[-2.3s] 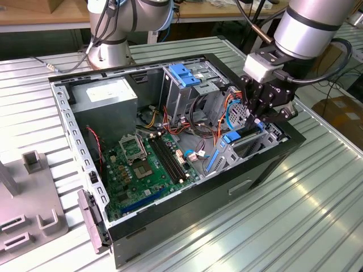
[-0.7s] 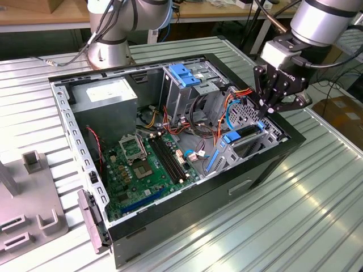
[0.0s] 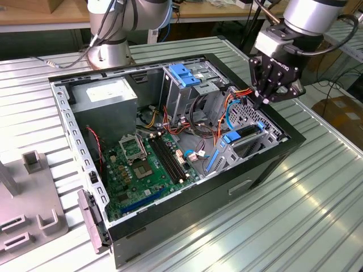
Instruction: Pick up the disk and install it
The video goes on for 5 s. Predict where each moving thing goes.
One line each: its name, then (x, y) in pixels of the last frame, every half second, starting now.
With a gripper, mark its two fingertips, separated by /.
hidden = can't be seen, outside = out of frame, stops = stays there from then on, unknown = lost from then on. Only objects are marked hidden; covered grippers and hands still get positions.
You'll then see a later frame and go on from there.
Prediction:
gripper: (258, 105)/(258, 105) (252, 98)/(253, 98) (248, 92)/(248, 92) (245, 87)/(245, 87) (245, 87)/(245, 87) (245, 87)/(245, 87) (246, 86)/(246, 86) (246, 86)/(246, 86) (248, 86)/(248, 86) (251, 87)/(251, 87) (249, 86)/(252, 87)

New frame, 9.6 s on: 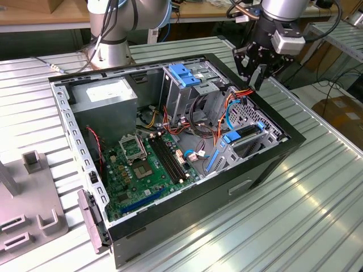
gripper: (245, 86)/(256, 86) (245, 86)/(255, 85) (246, 87)/(255, 86) (248, 89)/(258, 88) (251, 88)/(255, 88) stops

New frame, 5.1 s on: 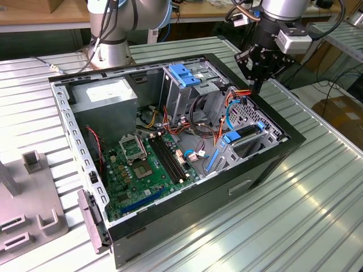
gripper: (252, 89)/(255, 89) (250, 90)/(253, 90) (251, 91)/(254, 91) (251, 92)/(254, 92) (250, 92)/(253, 92) (249, 92)/(252, 93) (248, 92)/(251, 93) stops

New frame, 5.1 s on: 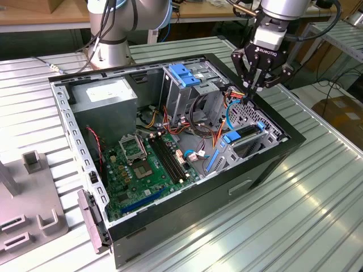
gripper: (248, 95)/(251, 96) (248, 95)/(251, 96) (249, 96)/(252, 97) (250, 96)/(253, 97) (249, 97)/(252, 98) (248, 98)/(251, 99) (246, 99)/(249, 100) (245, 99)/(248, 100) (245, 100)/(248, 101) (246, 101)/(248, 102) (247, 102)/(250, 104)

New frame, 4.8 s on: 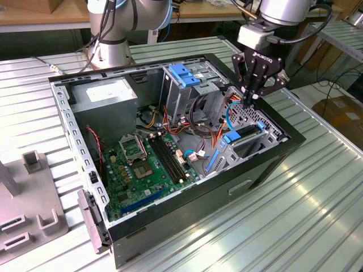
multicolored SATA power cable: (229, 101) (229, 103) (230, 105) (231, 107) (232, 109) (233, 111) stops
gripper: (247, 102)/(249, 103) (248, 103)/(251, 105) (249, 105)/(252, 107) (251, 108)/(254, 110) (254, 112)/(256, 114) (254, 113)/(256, 115) (254, 113)/(257, 115) (254, 113)/(257, 115) (254, 114)/(257, 115) stops

